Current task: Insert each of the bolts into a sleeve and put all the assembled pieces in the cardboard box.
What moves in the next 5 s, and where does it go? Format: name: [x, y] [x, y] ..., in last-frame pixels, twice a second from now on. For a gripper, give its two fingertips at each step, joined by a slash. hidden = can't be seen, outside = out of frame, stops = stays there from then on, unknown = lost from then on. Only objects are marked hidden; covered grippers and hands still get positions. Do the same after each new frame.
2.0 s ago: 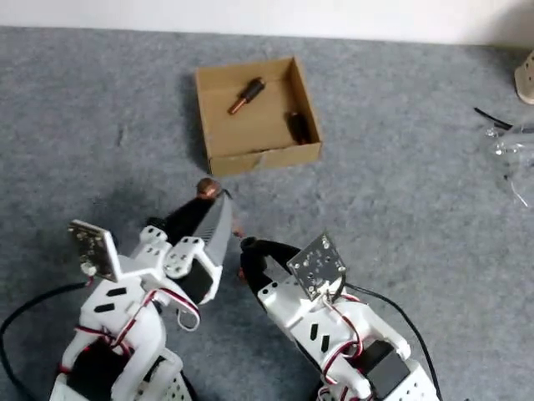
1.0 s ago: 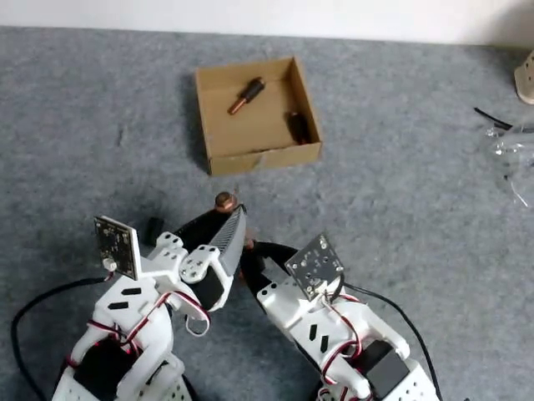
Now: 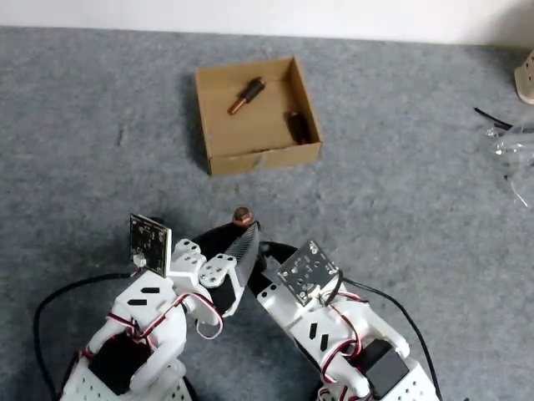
copper bolt: [251, 236] [247, 242] [253, 257] [257, 254] [271, 239] [274, 235] [273, 236] hidden hidden hidden hidden
black sleeve: [256, 252] [255, 252] [252, 252] [256, 249] [270, 235] [273, 231] [272, 231] hidden hidden hidden hidden
left gripper: [247, 225]/[257, 222] [239, 223]/[266, 225] [231, 220]/[285, 232] [179, 197]/[220, 191] [167, 207]/[172, 208] [156, 211]/[160, 211] [157, 209]/[162, 209] stops
right gripper: [250, 256]/[261, 245] [249, 256]/[259, 245] [245, 257]/[257, 246] [249, 253]/[262, 243] [264, 238]/[277, 230] [267, 233]/[280, 225] [269, 220]/[282, 212] [275, 187]/[288, 181] [282, 154]/[294, 149] [278, 137]/[292, 133] [279, 139]/[300, 134]

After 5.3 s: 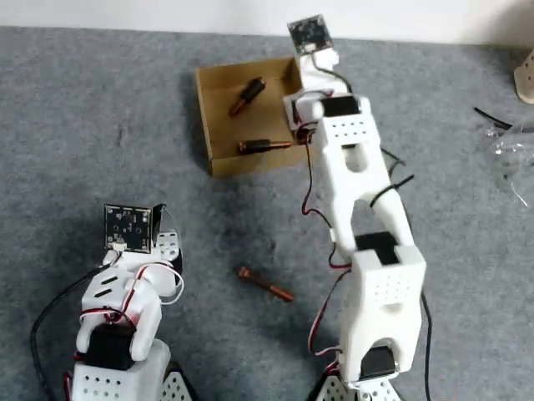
left gripper: [160, 206]/[165, 206] [160, 206]/[165, 206] [160, 206]/[165, 206] [154, 207]/[159, 207] [155, 208]/[160, 208] [176, 219]/[181, 220] [214, 242]/[220, 244] [240, 259]/[244, 267] [252, 264]/[256, 281] [258, 265]/[262, 287] [261, 266]/[265, 286]
right gripper: [288, 139]/[312, 132] [289, 117]/[320, 107] [294, 142]/[332, 134] [297, 194]/[332, 184] [285, 233]/[315, 221] [277, 250]/[304, 235] [290, 245]/[318, 233] [297, 241]/[327, 230] [300, 234]/[331, 226] [302, 230]/[333, 222] [303, 229]/[334, 222]

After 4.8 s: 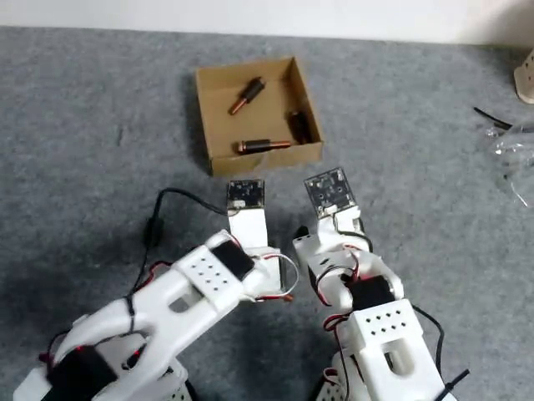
copper bolt: [265, 284] [267, 280] [267, 279] [257, 272] stops
left gripper: [259, 266]/[263, 289] [264, 267]/[268, 282] [265, 268]/[269, 281] [255, 262]/[258, 274] [255, 262]/[258, 274] [249, 244]/[255, 276] [150, 211]/[159, 230] [71, 246]/[90, 257] [45, 287]/[62, 284] [29, 312]/[45, 301] [28, 314]/[44, 302]
right gripper: [302, 230]/[333, 222] [305, 229]/[335, 221] [307, 228]/[337, 221] [319, 224]/[350, 220] [319, 224]/[350, 220] [319, 224]/[350, 220] [319, 224]/[350, 220] [310, 227]/[341, 221] [267, 250]/[295, 235] [226, 256]/[251, 241] [185, 239]/[211, 232]

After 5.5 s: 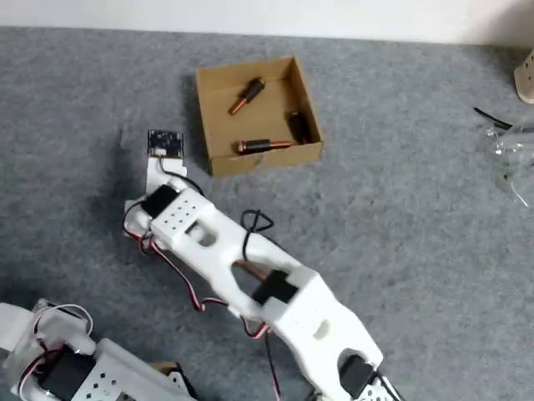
black sleeve: hidden hidden hidden hidden hidden [248, 90] [301, 150] [324, 181] [346, 213] [348, 222] [354, 223]
left gripper: [27, 316]/[43, 302] [27, 316]/[43, 302] [27, 316]/[43, 302] [27, 316]/[43, 302] [27, 316]/[43, 302] [27, 316]/[43, 302] [28, 311]/[46, 297] [37, 285]/[58, 269] [45, 259]/[70, 241] [92, 220]/[114, 222] [195, 229]/[209, 260]
right gripper: [144, 222]/[171, 224] [144, 227]/[165, 229] [144, 225]/[161, 226] [152, 188]/[169, 189] [182, 125]/[200, 124] [238, 96]/[257, 89] [291, 156]/[311, 151] [314, 185]/[333, 181] [336, 214]/[356, 211] [338, 223]/[357, 220] [345, 223]/[363, 222]

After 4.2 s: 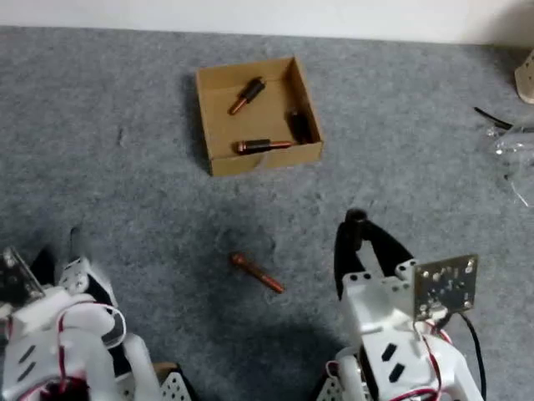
copper bolt: [256, 272] [256, 272] [256, 272] [256, 272] [256, 272] [256, 272] [256, 272] [256, 272] [255, 272] [249, 274] [244, 251]
black sleeve: [355, 226] [343, 220] [361, 225] [376, 221] [380, 221] [380, 221] [376, 221] [374, 222] stops
left gripper: [48, 248]/[75, 230] [121, 200]/[140, 217] [244, 248]/[255, 289] [253, 252]/[274, 281] [252, 257]/[281, 280] [239, 259]/[273, 276] [238, 269]/[275, 286] [239, 275]/[276, 291] [239, 276]/[275, 291] [242, 275]/[258, 282] [241, 251]/[252, 257]
right gripper: [345, 226]/[365, 223] [334, 221]/[352, 218] [352, 224]/[370, 224] [367, 219]/[385, 222] [370, 218]/[389, 222] [370, 218]/[389, 222] [367, 219]/[385, 223] [365, 219]/[383, 224] stops

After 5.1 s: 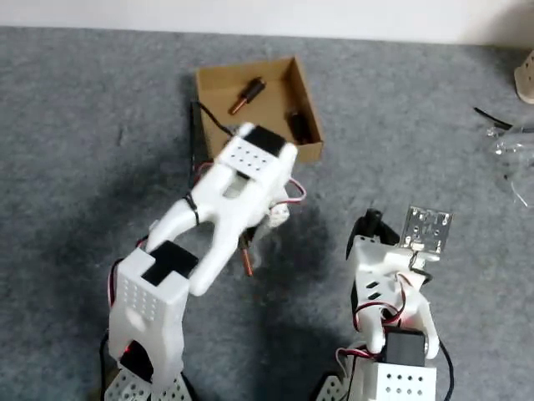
copper bolt: [243, 246] [221, 179] [168, 142] [128, 206] [133, 255] [137, 214] [151, 180] [181, 186] [196, 197] [215, 209] [221, 218]
black sleeve: [371, 222] [371, 222] [370, 223] [368, 225] [361, 226] [338, 228] [283, 234] [241, 244] [240, 246] [242, 248] [248, 246]
left gripper: [240, 246]/[251, 251] [217, 179]/[228, 182] [162, 140]/[174, 140] [122, 194]/[133, 190] [126, 247]/[139, 244] [128, 204]/[141, 197] [142, 172]/[155, 163] [174, 184]/[188, 177] [189, 195]/[201, 189] [208, 205]/[221, 200] [214, 213]/[226, 209]
right gripper: [362, 221]/[380, 224] [361, 221]/[380, 224] [360, 221]/[379, 225] [359, 223]/[377, 226] [352, 225]/[370, 228] [329, 227]/[347, 228] [276, 237]/[292, 230] [234, 249]/[247, 237] [233, 251]/[246, 239] [235, 252]/[248, 240] [240, 250]/[253, 236]

